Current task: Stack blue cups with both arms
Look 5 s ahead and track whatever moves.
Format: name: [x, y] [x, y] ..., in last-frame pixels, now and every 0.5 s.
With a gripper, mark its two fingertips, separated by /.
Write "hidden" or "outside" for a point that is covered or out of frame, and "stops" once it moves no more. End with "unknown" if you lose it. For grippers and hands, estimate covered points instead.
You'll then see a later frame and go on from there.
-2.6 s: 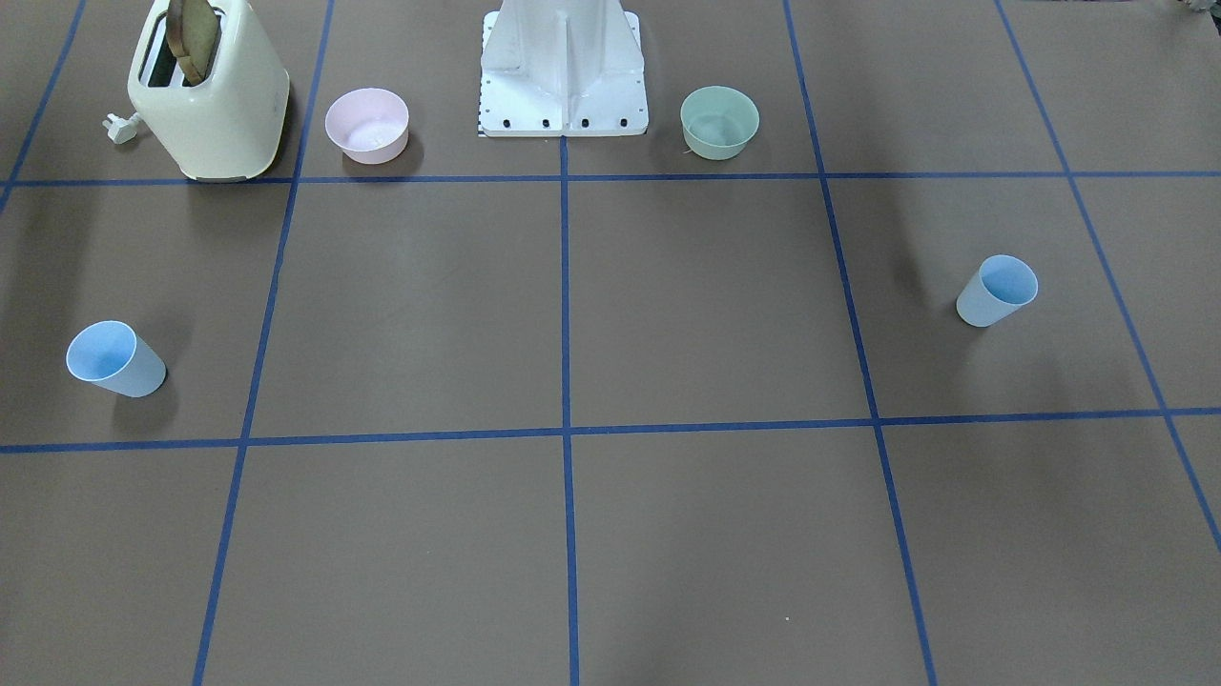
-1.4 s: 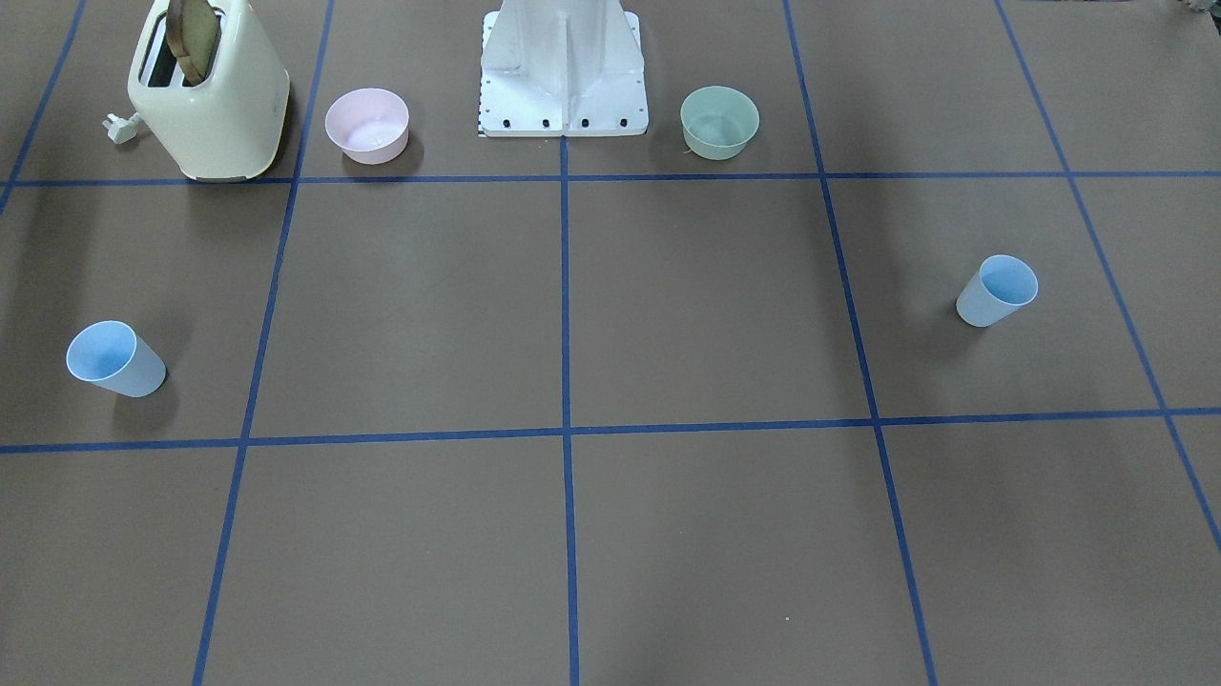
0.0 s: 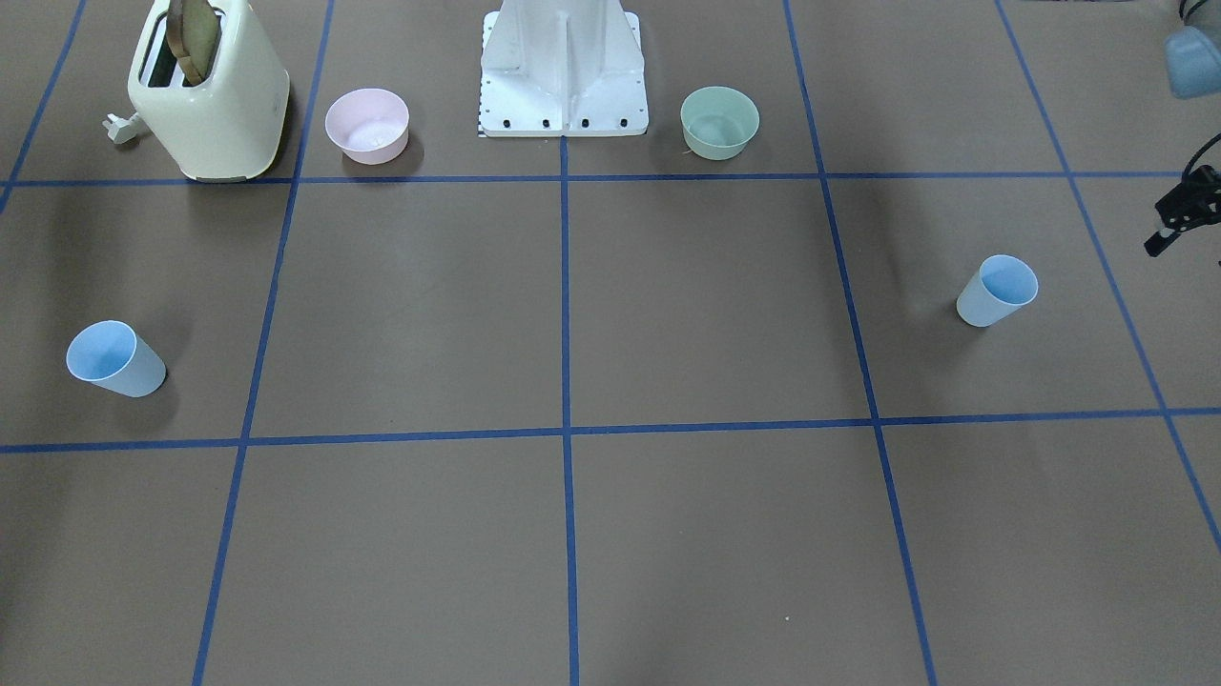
light blue cup: [996, 292] [996, 292] [995, 291] [994, 290] [893, 296] [789, 302] [686, 308] [613, 310] [562, 311] stops
robot's left gripper: outside/[1154, 252] [1126, 287]/[1058, 274] [1073, 291]/[1016, 278] [1033, 290]/[1024, 287] [994, 281]/[993, 281] [901, 302]/[900, 302] [724, 301]/[723, 301] [616, 303]/[614, 303] [595, 305]/[594, 305] [595, 308]/[592, 308] [648, 307]/[588, 297]

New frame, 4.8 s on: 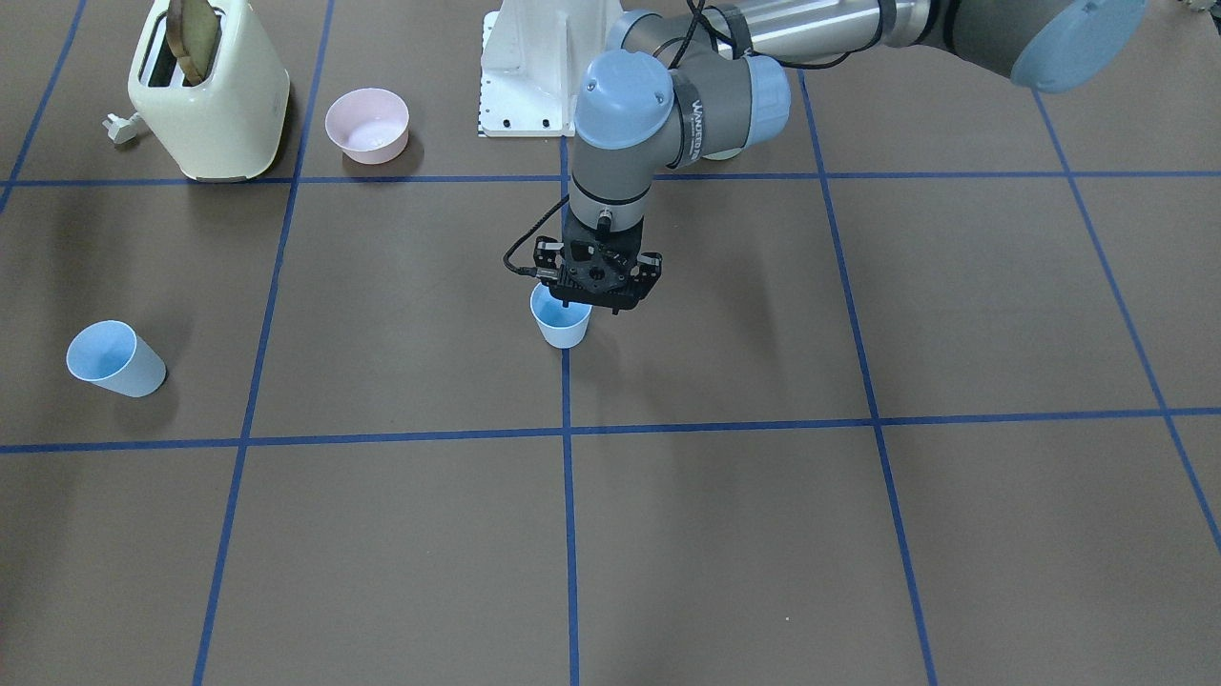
light blue cup: [116, 358] [116, 358] [116, 358] [116, 358] [116, 358] [116, 358] [159, 360] [244, 364] [331, 366] [482, 315] [574, 287]
robot's left gripper: [614, 308]/[576, 302] [784, 312]/[706, 300] [1165, 344]/[1071, 319] outside outside outside outside outside outside outside outside
robot's right gripper: outside outside outside [55, 326]/outside [89, 346]/[11, 361] [101, 358]/[49, 368] [90, 370]/[86, 370] [127, 377]/[125, 378] [273, 383]/[270, 383] [478, 321]/[475, 321] [548, 288]/[546, 288]

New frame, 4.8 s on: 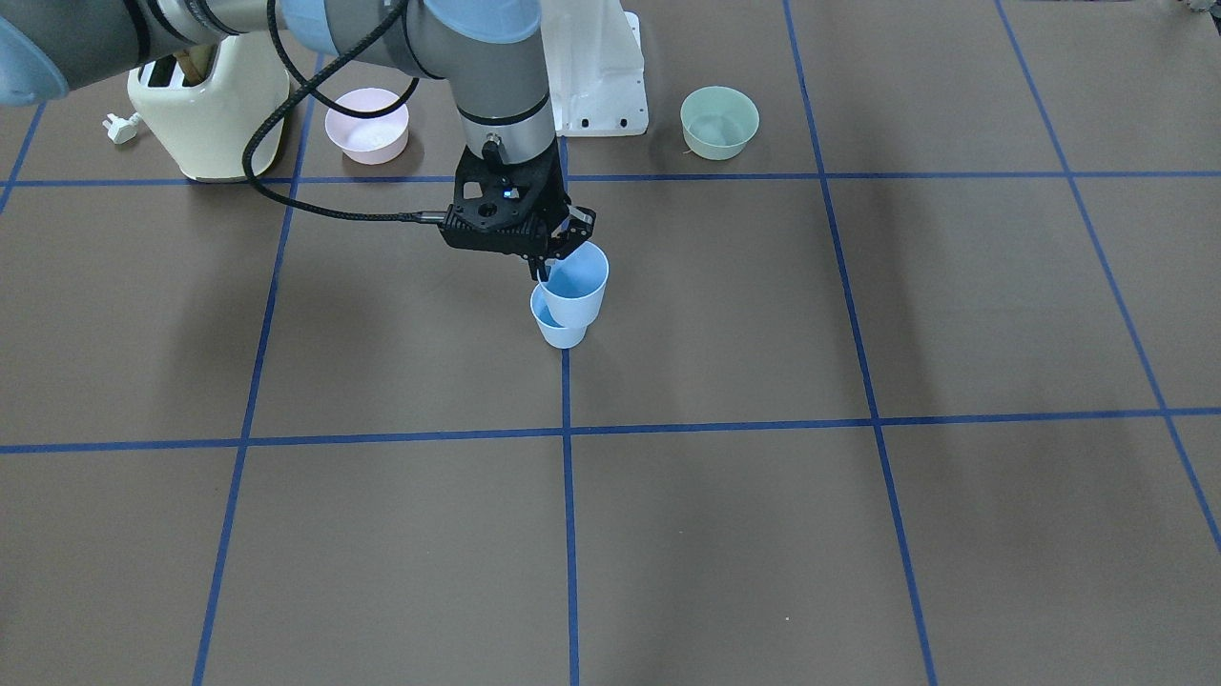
light blue cup: [576, 284] [570, 293] [564, 302] stops
robot's right gripper: [543, 291]/[540, 290] [542, 290]/[539, 290] [546, 281]/[543, 280] [565, 294]/[524, 289] [469, 356]/[382, 351] [58, 428]/outside outside outside outside stops

